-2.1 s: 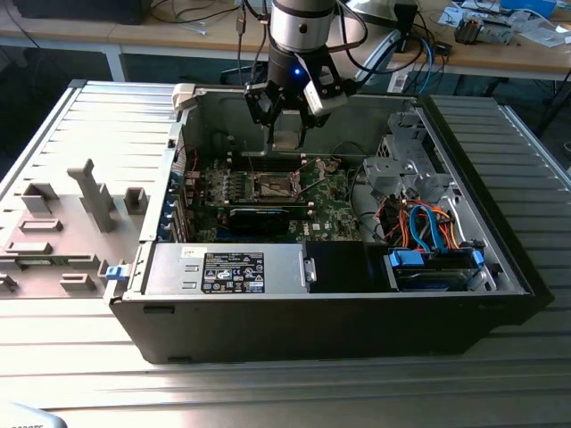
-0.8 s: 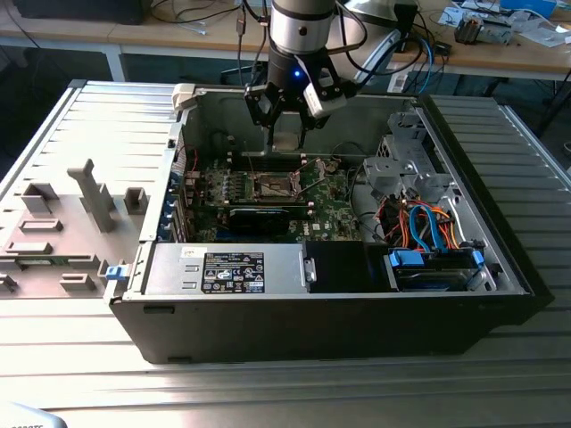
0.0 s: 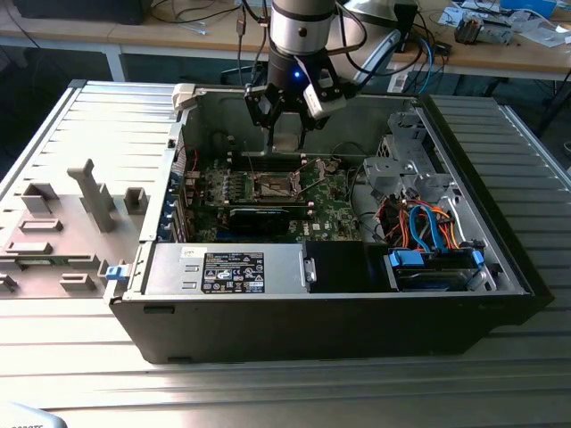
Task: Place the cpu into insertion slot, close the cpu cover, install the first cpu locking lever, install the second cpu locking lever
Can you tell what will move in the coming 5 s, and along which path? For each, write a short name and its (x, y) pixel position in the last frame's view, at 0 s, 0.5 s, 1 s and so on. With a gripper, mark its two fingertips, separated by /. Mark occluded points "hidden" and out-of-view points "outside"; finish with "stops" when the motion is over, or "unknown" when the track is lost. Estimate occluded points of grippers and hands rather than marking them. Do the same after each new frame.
silver CPU: (285, 143) (285, 144) (285, 145) (285, 146) (285, 148) (284, 150) (284, 153) (284, 156) stops
gripper: (298, 150)/(272, 149) (298, 151)/(272, 150) (297, 152)/(272, 151) (297, 154)/(272, 153) (297, 155)/(272, 154) (297, 161)/(272, 161) (296, 164)/(272, 163) stops

